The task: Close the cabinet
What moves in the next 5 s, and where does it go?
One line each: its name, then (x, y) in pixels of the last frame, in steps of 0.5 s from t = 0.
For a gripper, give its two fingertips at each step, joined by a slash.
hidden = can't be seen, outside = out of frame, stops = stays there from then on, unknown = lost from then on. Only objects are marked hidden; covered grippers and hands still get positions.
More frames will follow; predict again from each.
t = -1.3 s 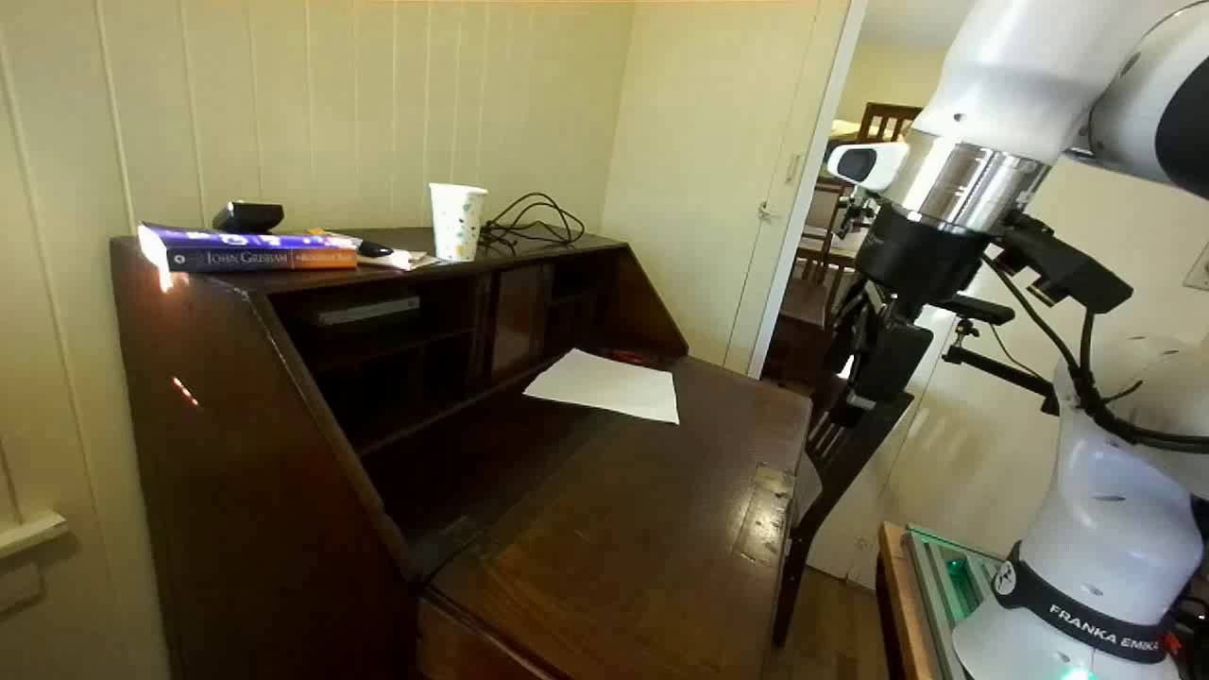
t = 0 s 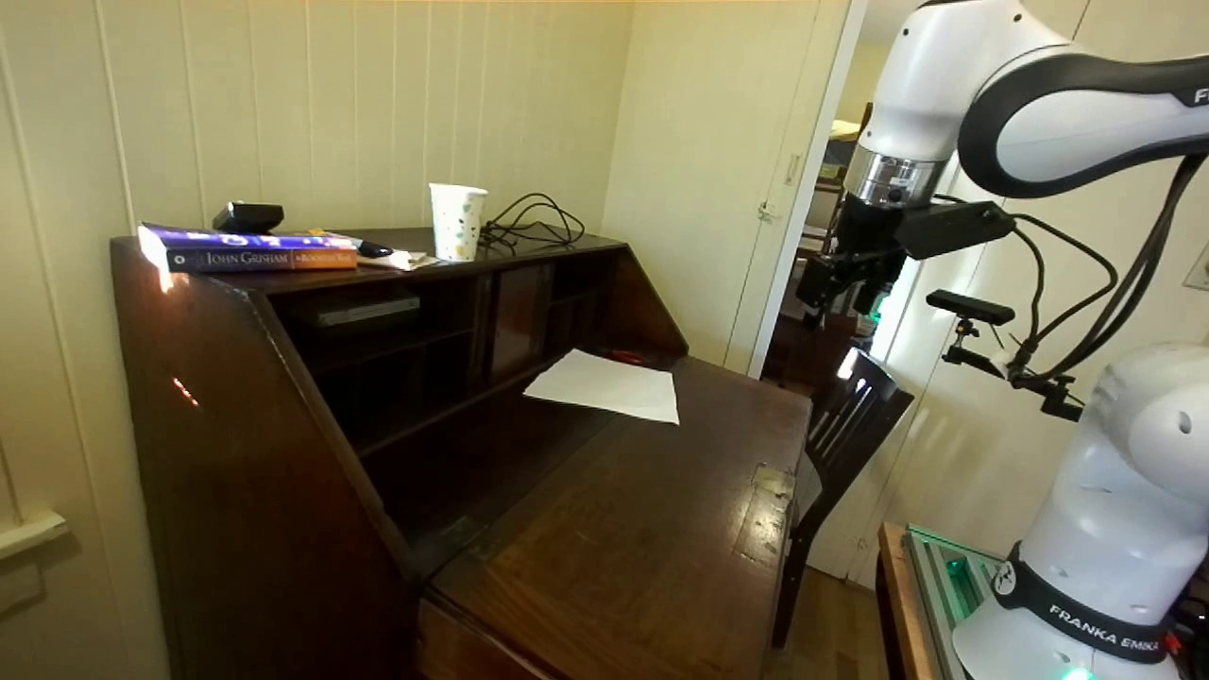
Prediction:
gripper: (857, 309)/(810, 324) (876, 310)/(823, 321) (884, 323)/(827, 326) (874, 329)/(819, 322) (869, 342)/(817, 331) (866, 355)/(817, 339) (867, 376)/(828, 349) (878, 391)/(843, 361) (882, 405)/(846, 376) (898, 418)/(864, 385) (889, 425)/(855, 391)

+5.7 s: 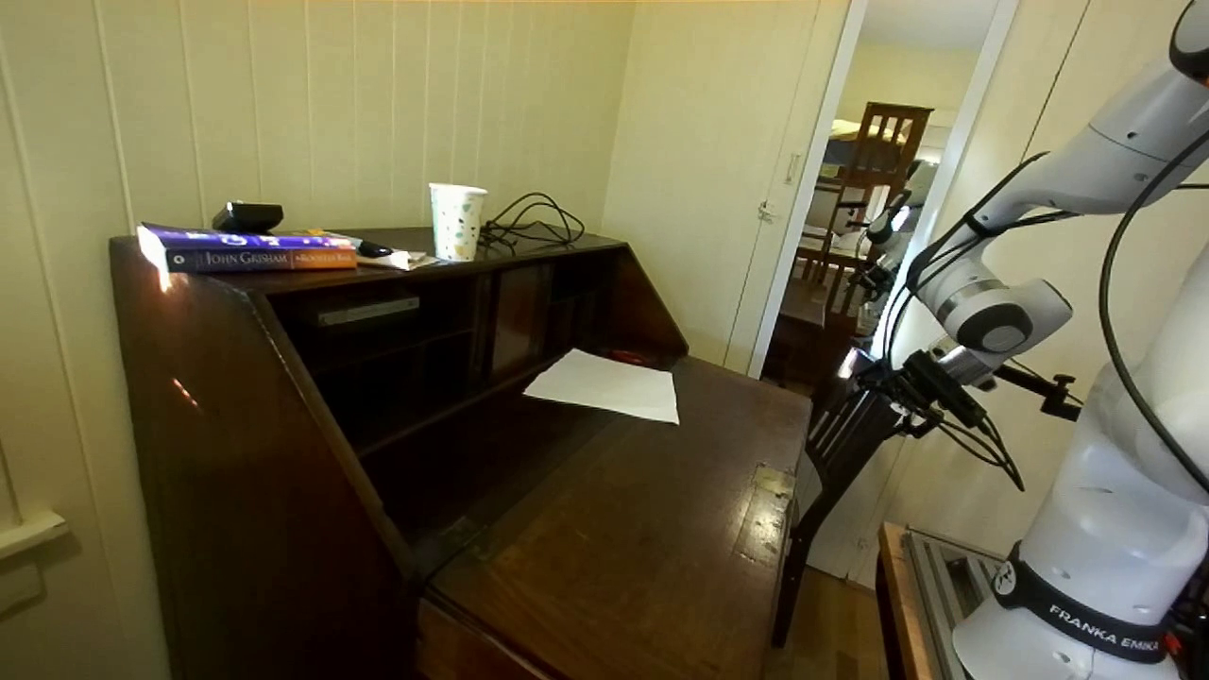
gripper: (884, 435)/(850, 401) (869, 444)/(841, 406) (859, 453)/(833, 414) (839, 469)/(809, 435) (831, 472)/(802, 437) (836, 470)/(808, 435) (860, 471)/(837, 433) (841, 467)/(827, 426) (821, 484)/(807, 443) (810, 482)/(797, 441) (814, 456)/(812, 413)

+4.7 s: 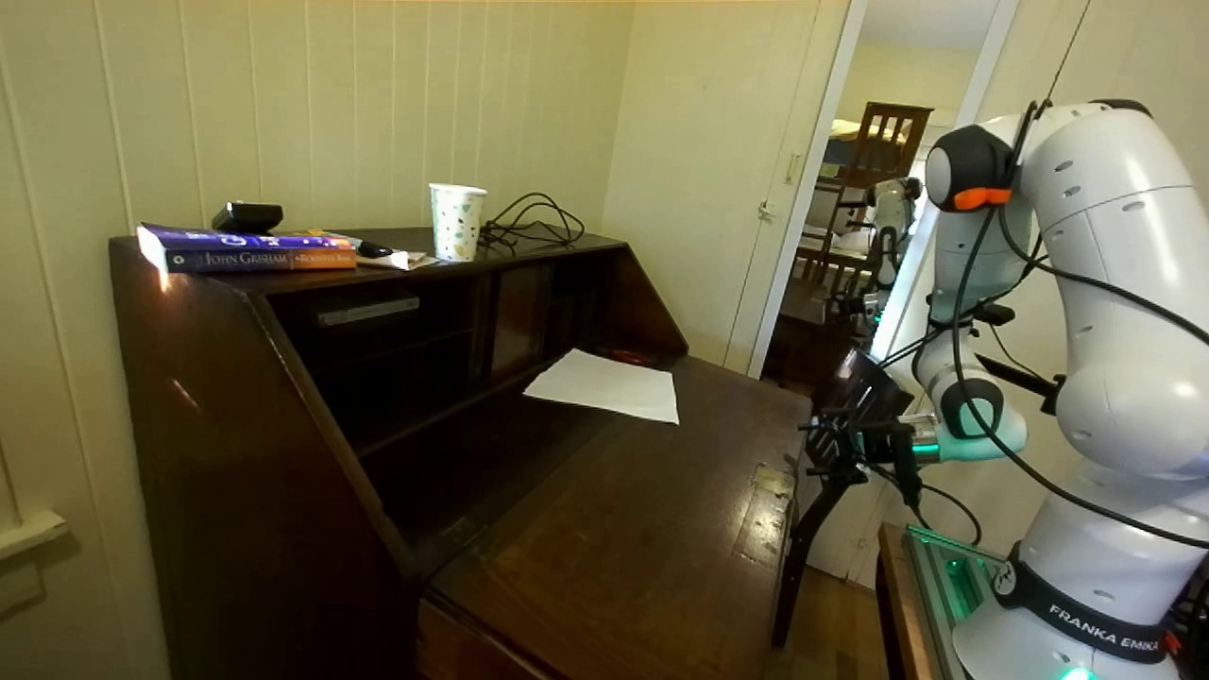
dark wooden cabinet lid: (656, 533) (656, 533) (656, 533) (656, 533) (656, 533) (656, 533) (657, 530) (660, 526) (664, 514) (663, 492) (653, 465)
gripper: (808, 473)/(800, 432) (821, 436)/(825, 393) (834, 447)/(831, 405) (833, 454)/(826, 413) (820, 457)/(813, 415) (802, 470)/(794, 429) (786, 463)/(781, 421) (789, 454)/(789, 412) (798, 419)/(804, 375) (797, 383)/(809, 339) (783, 348)/(800, 304)

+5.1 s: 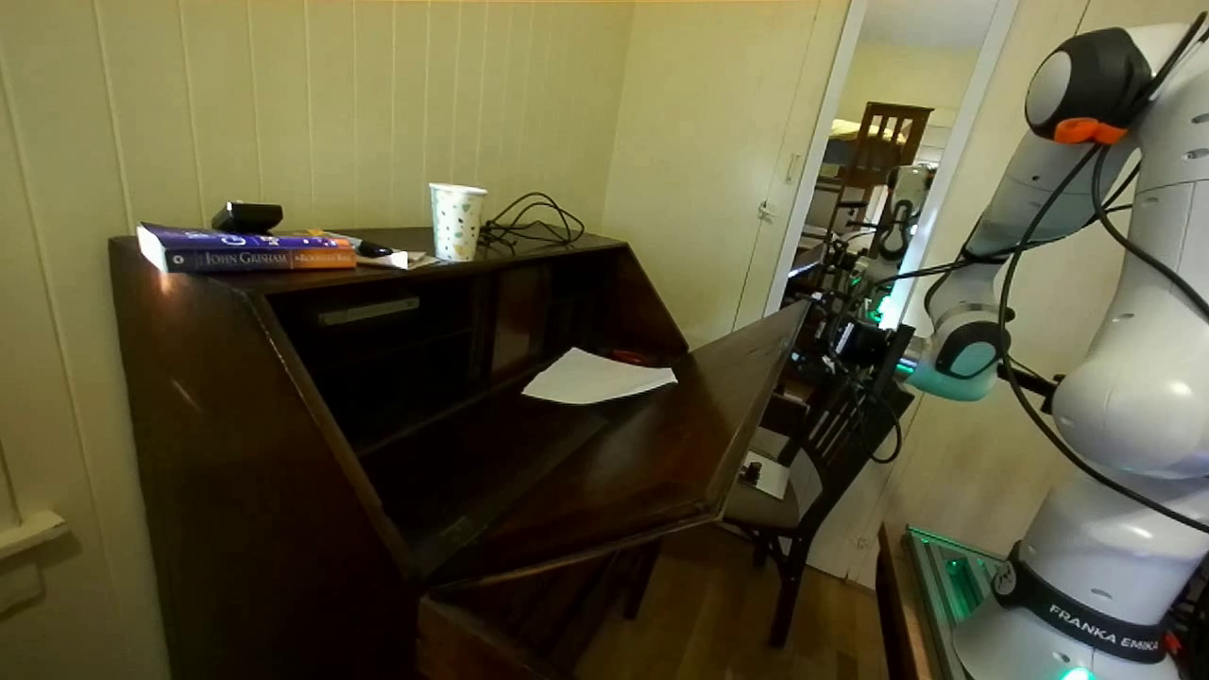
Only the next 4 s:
dark wooden cabinet lid: (650, 457) (652, 459) (659, 475) (636, 444) (587, 399) (557, 387) (518, 381) (482, 383) (476, 383)
gripper: (779, 344)/(796, 300) (778, 344)/(795, 300) (775, 373)/(790, 329) (750, 335)/(771, 293) (696, 272)/(725, 231) (662, 236)/(693, 195) (640, 243)/(663, 199) (625, 247)/(645, 204) (654, 284)/(665, 241)

